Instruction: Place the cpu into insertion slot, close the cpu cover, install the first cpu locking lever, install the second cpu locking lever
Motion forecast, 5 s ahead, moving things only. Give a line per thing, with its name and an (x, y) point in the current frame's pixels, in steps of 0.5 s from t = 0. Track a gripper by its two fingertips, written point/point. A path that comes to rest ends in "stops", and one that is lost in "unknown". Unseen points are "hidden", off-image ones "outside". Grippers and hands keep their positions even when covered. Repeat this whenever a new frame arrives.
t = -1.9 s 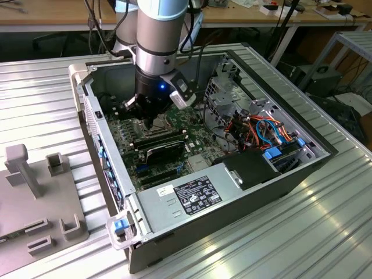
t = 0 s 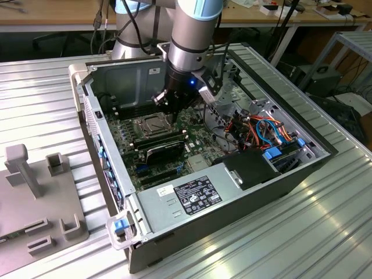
metal cpu locking lever: (171, 122) (170, 122) (169, 123) (166, 125) (163, 128) (161, 130) (160, 132) stops
gripper: (172, 119)/(172, 119) (173, 122)/(173, 122) (171, 125)/(171, 125) (168, 127)/(167, 127) (163, 131)/(163, 131) (159, 133)/(159, 133) (154, 134)/(154, 134) stops

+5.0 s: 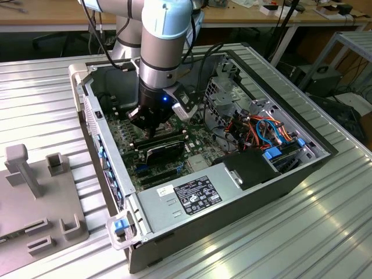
gripper: (151, 133)/(151, 133) (149, 133)/(149, 133) (149, 132)/(149, 132) (151, 133)/(151, 133) (154, 134)/(154, 134) (152, 135)/(152, 135) (148, 136)/(148, 136) (145, 135)/(145, 135) stops

